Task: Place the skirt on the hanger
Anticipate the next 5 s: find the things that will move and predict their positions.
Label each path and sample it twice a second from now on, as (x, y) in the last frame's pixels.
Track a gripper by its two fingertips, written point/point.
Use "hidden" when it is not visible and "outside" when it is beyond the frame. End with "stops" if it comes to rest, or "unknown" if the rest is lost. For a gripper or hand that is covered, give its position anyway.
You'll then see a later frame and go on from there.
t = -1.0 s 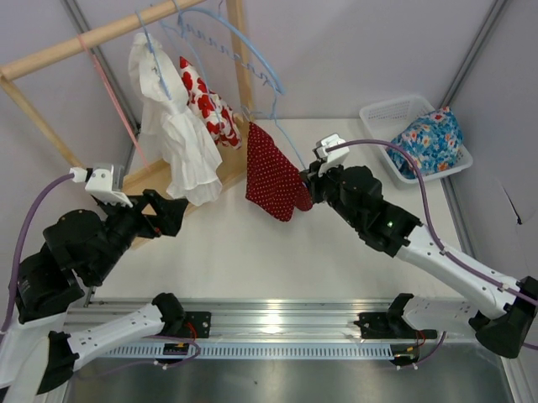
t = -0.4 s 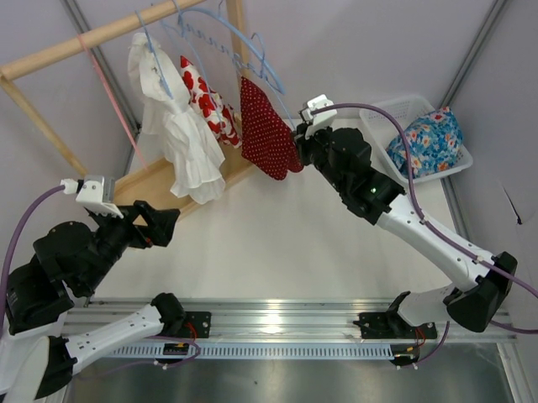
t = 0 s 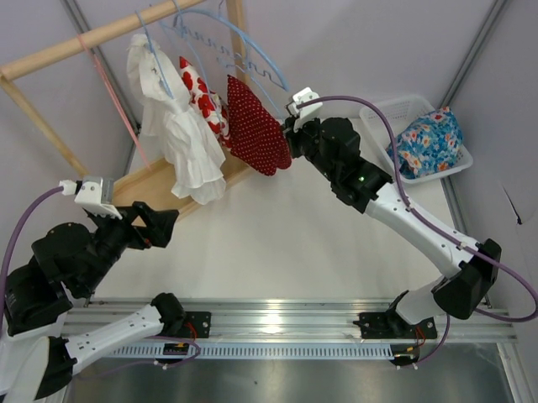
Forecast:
red polka-dot skirt: (255, 129) (246, 113) (244, 93) (235, 91) (243, 90) (242, 89) (237, 92) (241, 104) (233, 91) (226, 91) (220, 92)
light blue wire hanger: (253, 81) (244, 61) (237, 49) (227, 50) (239, 49) (245, 49) (236, 46) (233, 52) (225, 41) (215, 48) (204, 55)
robot's right gripper: (282, 125)/(282, 125) (275, 106)/(275, 106) (272, 84)/(272, 84) (264, 83)/(264, 83) (273, 88)/(273, 88) (279, 83)/(279, 83) (272, 85)/(272, 85) (262, 86)/(262, 86) (253, 76)/(253, 76) (243, 79)/(243, 79) (230, 84)/(230, 84)

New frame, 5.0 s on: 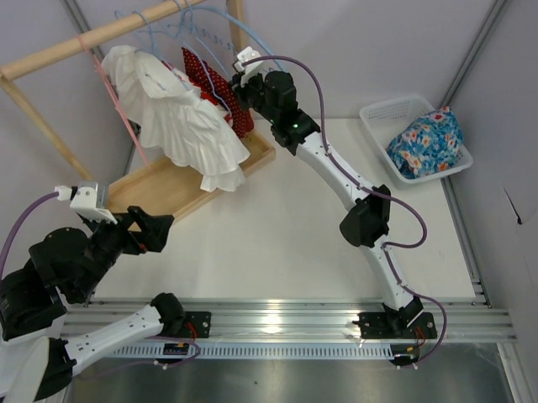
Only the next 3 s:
robot's left gripper: (137, 213)/(171, 215) (148, 208)/(183, 211) (165, 211)/(199, 215) (197, 213)/(228, 216) (188, 215)/(215, 214) (183, 225)/(209, 224) (185, 224)/(210, 222)
robot's right gripper: (230, 84)/(230, 84) (231, 93)/(246, 81) (264, 107)/(293, 92) (315, 178)/(343, 173) (330, 208)/(357, 209) (331, 218)/(357, 218) (329, 215)/(355, 215)

